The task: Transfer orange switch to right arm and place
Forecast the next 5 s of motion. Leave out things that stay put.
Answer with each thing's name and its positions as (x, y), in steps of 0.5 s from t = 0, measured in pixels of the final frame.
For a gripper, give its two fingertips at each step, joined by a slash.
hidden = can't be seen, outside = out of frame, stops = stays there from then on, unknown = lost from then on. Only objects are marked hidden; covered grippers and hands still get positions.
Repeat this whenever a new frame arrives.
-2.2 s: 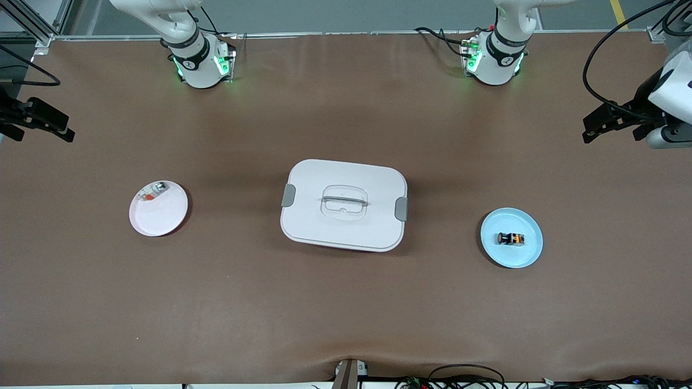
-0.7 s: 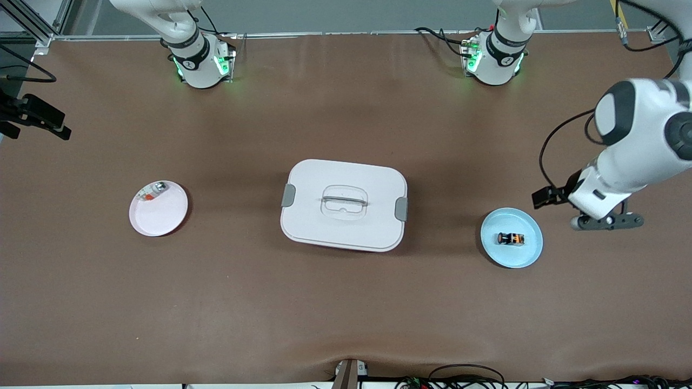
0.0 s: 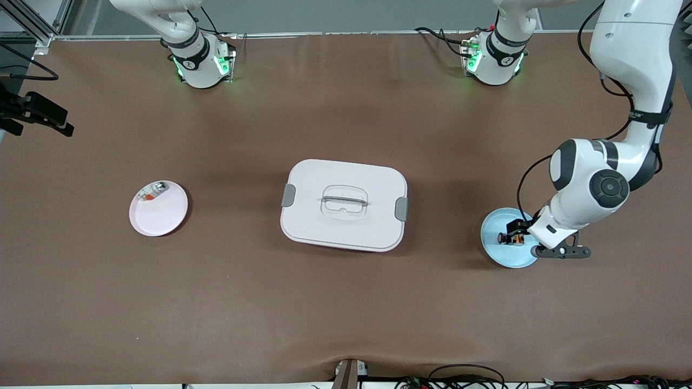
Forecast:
orange and black switch: (510, 239) (510, 239) (510, 239) (511, 237) (506, 225) (490, 204) (451, 186) (410, 167) (375, 152) (355, 144) (343, 140)
robot's left gripper: (513, 235)/(544, 235) (503, 238)/(533, 239) (498, 239)/(526, 240) (501, 240)/(523, 241) (505, 231)/(528, 231) (481, 209)/(505, 206) (439, 195)/(461, 184) (399, 173)/(417, 155) (360, 169)/(374, 147) (341, 166)/(351, 141) (327, 161)/(336, 135)
robot's right gripper: (23, 131)/(70, 132) (20, 130)/(67, 132) (18, 133)/(65, 135) (14, 136)/(61, 138) (9, 136)/(56, 139) (9, 136)/(56, 139) (9, 136)/(56, 139) (9, 136)/(56, 139) (9, 136)/(56, 139) (9, 136)/(56, 139) (35, 138)/(81, 137)

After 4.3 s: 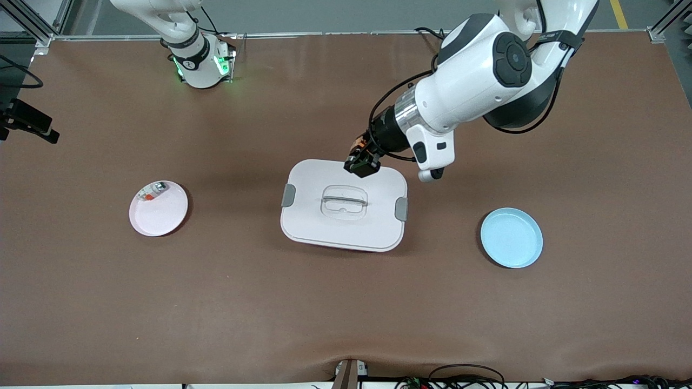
orange and black switch: (359, 146) (347, 141) (336, 137) (332, 135) (331, 135) (330, 134) (329, 135) (328, 136) (328, 137) stops
robot's left gripper: (347, 168)/(358, 143) (331, 164)/(340, 138) (325, 159)/(333, 133) (323, 157)/(332, 131) (320, 155)/(329, 130) (320, 156)/(329, 130) (321, 159)/(328, 133) stops
robot's right gripper: (9, 136)/(56, 139) (15, 136)/(61, 139) (106, 127)/(152, 124) (203, 134)/(241, 130) (270, 156)/(301, 155) (295, 147)/(326, 145) (299, 134)/(331, 130) (310, 137)/(341, 131) (313, 140)/(343, 136) (319, 143)/(344, 141) (326, 144)/(341, 142)

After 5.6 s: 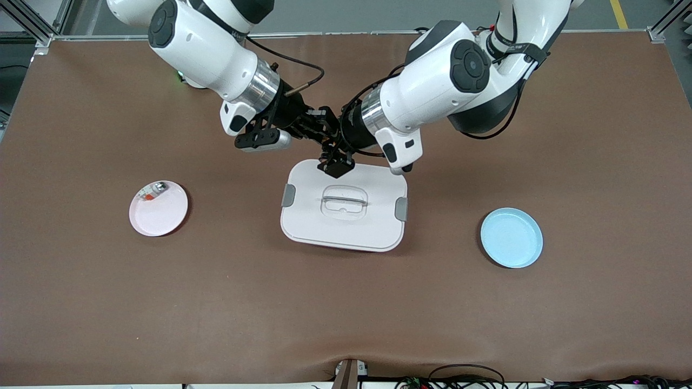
orange and black switch: (327, 144) (299, 155) (250, 166) (176, 190) (140, 207) (136, 218) (143, 220) (152, 217) (157, 216) stops
robot's left gripper: (321, 167)/(330, 131) (353, 188)/(360, 152) (411, 203)/(427, 171) (489, 212)/(516, 187) (553, 214)/(588, 197) (589, 181)/(632, 171) (589, 149)/(635, 142) (577, 137)/(623, 130) stops
robot's right gripper: (327, 142)/(341, 140) (304, 138)/(319, 134) (239, 159)/(255, 151) (151, 190)/(165, 178) (119, 214)/(131, 200) (119, 224)/(127, 210) (130, 227)/(137, 214) (139, 223)/(144, 210) (147, 220)/(152, 209) (150, 222)/(155, 210) (145, 225)/(153, 207)

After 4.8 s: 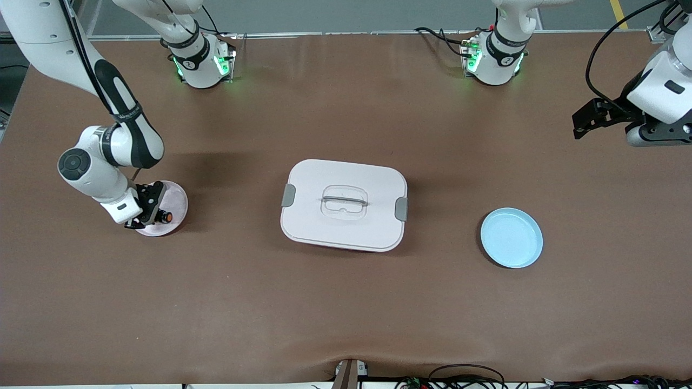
robot's right gripper: (150, 223)/(155, 210) (138, 233)/(150, 207) (139, 231)/(156, 206) (132, 220)/(162, 213) (103, 203)/(138, 203) (68, 194)/(109, 193) (73, 183)/(118, 179) (50, 154)/(98, 150) (11, 127)/(58, 130) (28, 141)/(75, 142) (25, 140)/(72, 141)

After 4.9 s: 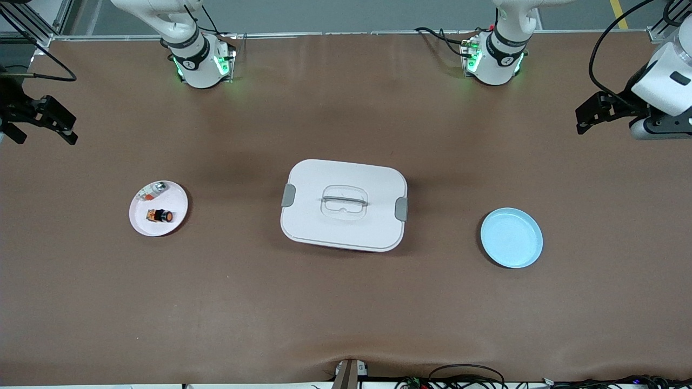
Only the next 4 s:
robot's right gripper: (26, 140)/(73, 141) (24, 140)/(71, 141) (28, 151)/(75, 152) (37, 156)/(84, 156) (31, 157)/(78, 157) (34, 155)/(81, 155) (41, 137)/(86, 138) (41, 134)/(86, 134) (35, 133)/(79, 134)

